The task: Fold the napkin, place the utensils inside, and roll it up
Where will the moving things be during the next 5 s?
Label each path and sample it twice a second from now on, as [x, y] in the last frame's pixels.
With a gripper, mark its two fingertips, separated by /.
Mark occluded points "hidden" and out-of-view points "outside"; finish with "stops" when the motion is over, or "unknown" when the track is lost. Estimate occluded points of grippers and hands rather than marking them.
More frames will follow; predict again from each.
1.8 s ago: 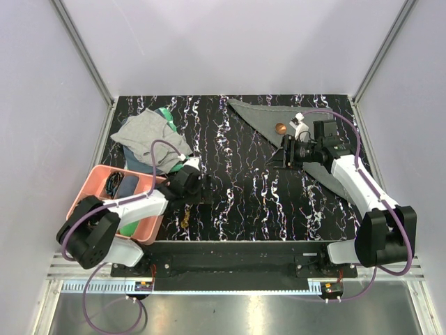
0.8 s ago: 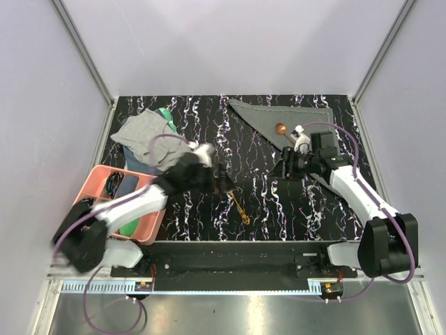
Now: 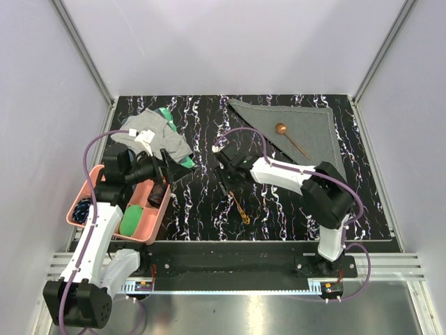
gold utensil with ornate handle: [236, 201] [236, 201] [235, 201] [234, 203] [239, 194] [269, 166] [285, 149] [291, 142] stops
robot's left gripper: [178, 168]/[191, 170] [176, 167]/[190, 169] [175, 167]/[189, 169] [175, 167]/[189, 169] [172, 164]/[187, 166] stops
robot's right gripper: [223, 193]/[232, 189] [225, 194]/[234, 190] [228, 199]/[234, 196] [231, 198]/[231, 198] [234, 190]/[234, 190] [266, 159]/[266, 159] [278, 143]/[278, 143] [288, 138]/[288, 138] [287, 140]/[287, 140] [287, 142]/[288, 141] [284, 138]/[292, 133]

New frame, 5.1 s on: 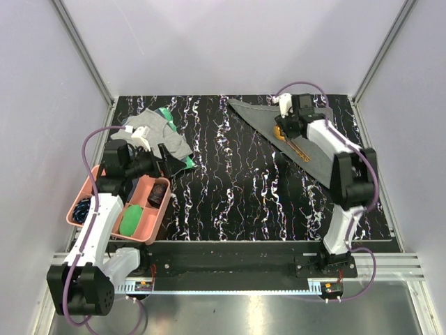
robot's left gripper: [170, 163]/[186, 164] [169, 169]/[185, 167] [170, 170]/[185, 167] [171, 172]/[187, 169] [172, 173]/[188, 171] [172, 174]/[188, 172] [173, 174]/[189, 172] stops
robot's right gripper: [285, 135]/[294, 130] [322, 166]/[335, 177] [338, 186]/[341, 199] [344, 190]/[346, 202] [345, 190]/[347, 201] [345, 194]/[346, 201] [349, 197]/[349, 197] [361, 199]/[361, 199] [349, 169]/[349, 169] [310, 137]/[310, 137] [288, 130]/[288, 130]

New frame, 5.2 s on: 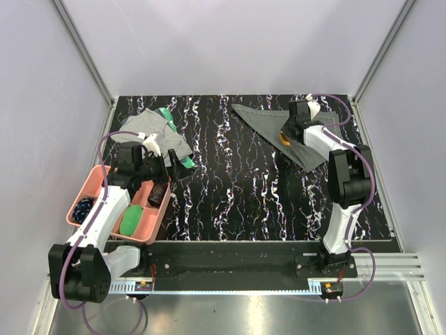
robot's right gripper: [286, 131]/[286, 131] [280, 130]/[280, 130] [271, 124]/[280, 130] [269, 119]/[280, 124] [261, 138]/[272, 141] [253, 126]/[263, 125] [255, 130]/[262, 128] [255, 131]/[259, 129] [253, 132]/[253, 132] [244, 147]/[244, 147] [237, 156]/[244, 154]

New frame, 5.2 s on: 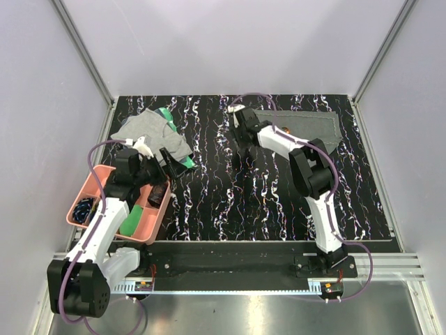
dark grey cloth napkin: [300, 133] [300, 133] [300, 133] [300, 133] [300, 133] [298, 133] [291, 135] [271, 146] [255, 156] stops
robot's left gripper: [170, 174]/[187, 168] [171, 172]/[188, 166] [172, 171]/[188, 164] [173, 171]/[189, 164] [173, 171]/[189, 164] [173, 169]/[189, 163] [173, 169]/[188, 163] [172, 177]/[188, 170] [181, 179]/[196, 172] stops
robot's right gripper: [238, 145]/[247, 142] [251, 126]/[260, 122] [251, 126]/[258, 123] [250, 127]/[255, 124] [251, 127]/[254, 125] [252, 127]/[252, 127] [247, 139]/[247, 139] [228, 171]/[228, 171] [221, 171]/[231, 167] [247, 162]/[258, 161] [244, 171]/[254, 170]

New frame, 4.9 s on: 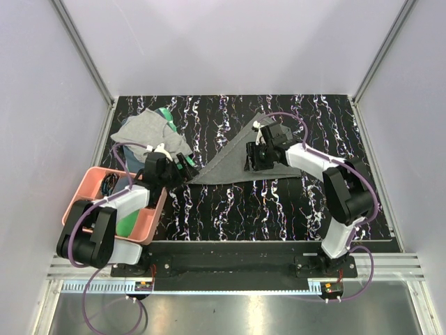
dark grey cloth napkin: [255, 156] [255, 156] [255, 156] [255, 156] [255, 156] [257, 155] [262, 152] stops
robot's left gripper: [183, 180]/[198, 173] [184, 184]/[197, 178] [187, 183]/[195, 179] [191, 182]/[193, 181] [193, 183]/[193, 183] [198, 168]/[198, 168] [229, 143]/[229, 143] [263, 143]/[263, 143] [275, 157]/[278, 157] [251, 130]/[268, 130] [208, 127]/[227, 126]
robot's right gripper: [244, 170]/[255, 169] [243, 172]/[253, 171] [241, 166]/[252, 165] [241, 167]/[252, 166] [242, 167]/[251, 166] [241, 173]/[248, 173] [250, 153]/[262, 153] [267, 160]/[280, 162] [272, 171]/[286, 174] [272, 162]/[285, 166] [270, 160]/[281, 165]

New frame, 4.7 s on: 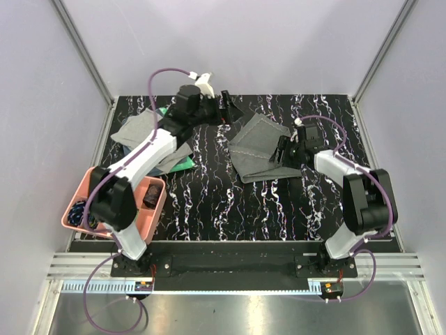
robot's left gripper: [226, 114]/[244, 114] [195, 135]/[215, 135] [184, 139]/[205, 141] [184, 145]/[204, 147] [189, 154]/[208, 153] [211, 165]/[227, 162] [224, 171]/[239, 167] [235, 168]/[249, 163] [236, 170]/[250, 165] [238, 171]/[249, 166] [242, 178]/[250, 174]
robot's right gripper: [270, 160]/[282, 164] [270, 159]/[279, 164] [275, 162]/[275, 162] [285, 155]/[285, 155] [291, 158]/[291, 158] [292, 159]/[292, 159] [289, 160]/[300, 164] [287, 157]/[295, 161] [256, 162]/[262, 163] [255, 169]/[258, 170] [255, 171]/[258, 172]

